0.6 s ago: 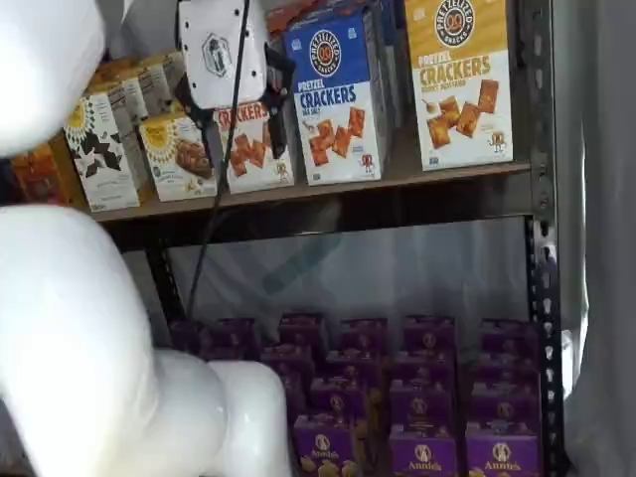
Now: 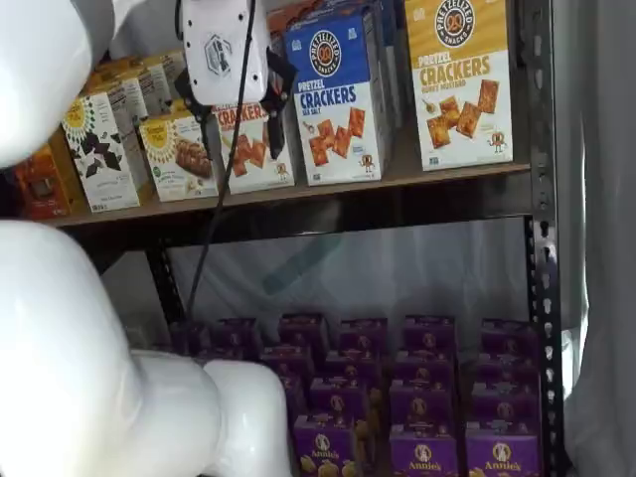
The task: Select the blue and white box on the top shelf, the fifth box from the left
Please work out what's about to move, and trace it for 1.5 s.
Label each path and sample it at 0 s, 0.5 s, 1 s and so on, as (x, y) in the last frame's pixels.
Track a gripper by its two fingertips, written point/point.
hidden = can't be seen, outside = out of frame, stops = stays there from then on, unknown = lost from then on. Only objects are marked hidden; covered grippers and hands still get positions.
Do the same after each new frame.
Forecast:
robot gripper: (211, 161)/(275, 159) (235, 140)/(297, 134) (250, 125)/(311, 119) (266, 109)/(325, 103)

